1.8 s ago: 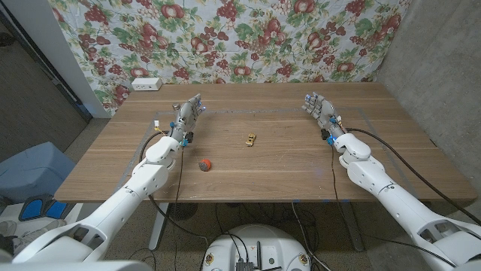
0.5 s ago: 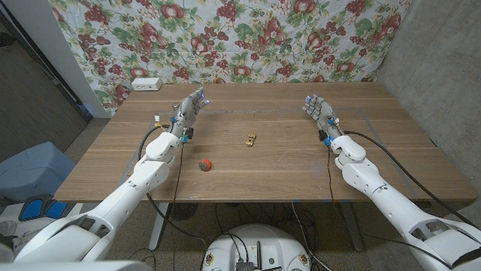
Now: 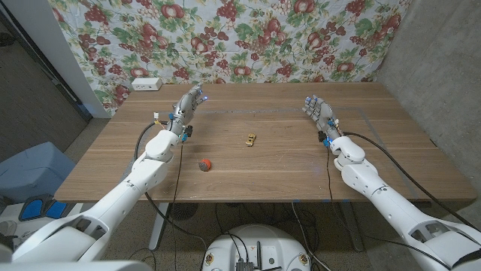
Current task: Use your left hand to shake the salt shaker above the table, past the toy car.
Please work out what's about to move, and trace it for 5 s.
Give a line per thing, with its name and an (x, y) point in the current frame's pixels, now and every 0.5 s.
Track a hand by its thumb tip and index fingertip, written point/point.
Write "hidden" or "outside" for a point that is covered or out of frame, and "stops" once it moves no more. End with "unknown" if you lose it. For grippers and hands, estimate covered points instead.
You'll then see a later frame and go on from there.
left robot hand: (201, 84)/(201, 90) (198, 82)/(196, 86) (193, 82)/(189, 83) (190, 83)/(182, 82) (190, 85)/(176, 82) (187, 86)/(168, 83) (180, 87)/(161, 84) (174, 89)/(155, 85) (169, 91)/(151, 87) (167, 94)/(149, 89) (167, 97)/(148, 93)
right robot hand: (314, 96)/(307, 98) (313, 96)/(307, 99) (312, 96)/(306, 99) (311, 96)/(305, 99) (311, 96)/(304, 100) (310, 97)/(303, 100) (310, 98)/(302, 101) (308, 98)/(302, 101) stops

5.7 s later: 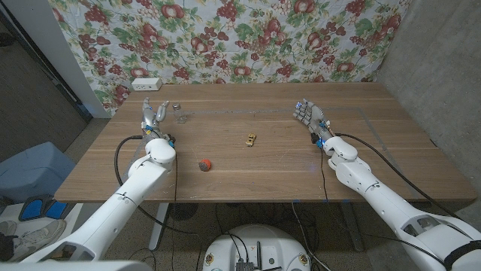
left robot hand: (168, 102)/(147, 98) (172, 104)/(151, 100) (176, 106)/(155, 102) (179, 106)/(158, 103) (181, 107)/(161, 103) (184, 108)/(165, 104) (185, 110)/(168, 105) (185, 112)/(171, 107) (183, 112)/(171, 107) (182, 109)/(171, 105) (185, 106)/(173, 101)

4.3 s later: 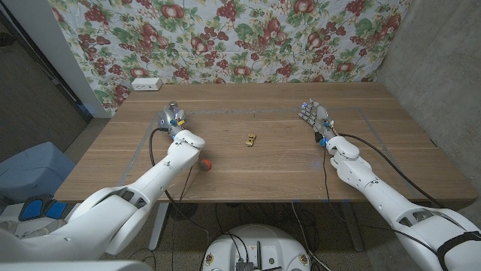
clear glass salt shaker: (175, 111) (177, 108) (180, 105) (184, 102) (189, 98) (195, 96) (200, 95) (205, 95) (209, 93) (207, 87) (204, 80)
left robot hand: (182, 111)/(170, 106) (183, 108)/(172, 102) (186, 104)/(175, 99) (190, 102)/(180, 95) (194, 100)/(187, 92) (198, 98)/(193, 90) (201, 97)/(198, 90) (204, 96)/(204, 90) (206, 94)/(208, 88) (205, 89)/(204, 81) (202, 84)/(200, 75)

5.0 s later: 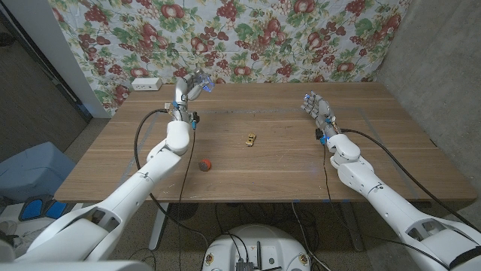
clear glass salt shaker: (204, 80) (204, 76) (204, 76) (206, 83) (207, 90) (209, 93) (208, 88) (203, 80) (201, 77) (202, 80) (204, 88)
left robot hand: (202, 84)/(200, 75) (201, 81)/(199, 71) (201, 81)/(199, 71) (203, 87)/(203, 77) (205, 91)/(206, 84) (206, 93)/(207, 88) (205, 90)/(206, 82) (201, 84)/(199, 74) (198, 81)/(195, 71) (200, 83)/(197, 74) (202, 89)/(202, 82)

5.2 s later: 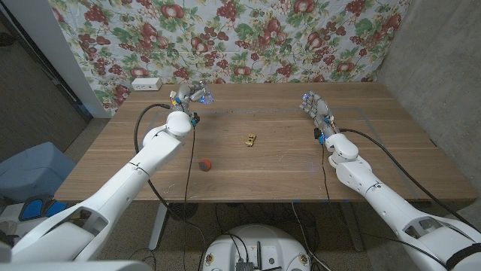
clear glass salt shaker: (205, 93) (206, 94) (206, 90) (201, 81) (198, 76) (200, 79) (202, 87) (205, 92) (206, 92) (205, 86) (202, 80)
left robot hand: (204, 92)/(204, 87) (205, 93)/(204, 88) (204, 90)/(204, 84) (199, 84)/(196, 74) (197, 81)/(192, 70) (198, 84)/(195, 73) (201, 89)/(200, 81) (204, 92)/(203, 86) (205, 92)/(204, 86) (203, 88)/(202, 80) (200, 85)/(198, 74)

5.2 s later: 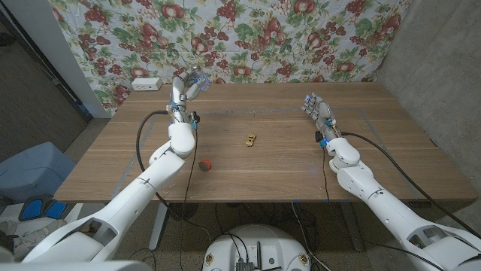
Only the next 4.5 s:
clear glass salt shaker: (201, 78) (204, 81) (206, 90) (208, 98) (209, 100) (208, 96) (204, 88) (201, 81) (199, 79) (203, 87)
left robot hand: (199, 84)/(196, 72) (202, 86)/(200, 75) (205, 91)/(204, 84) (207, 96)/(207, 92) (207, 98)/(208, 94) (206, 95)/(206, 90) (202, 90)/(201, 82) (198, 85)/(196, 75) (197, 84)/(194, 72) (201, 89)/(200, 80)

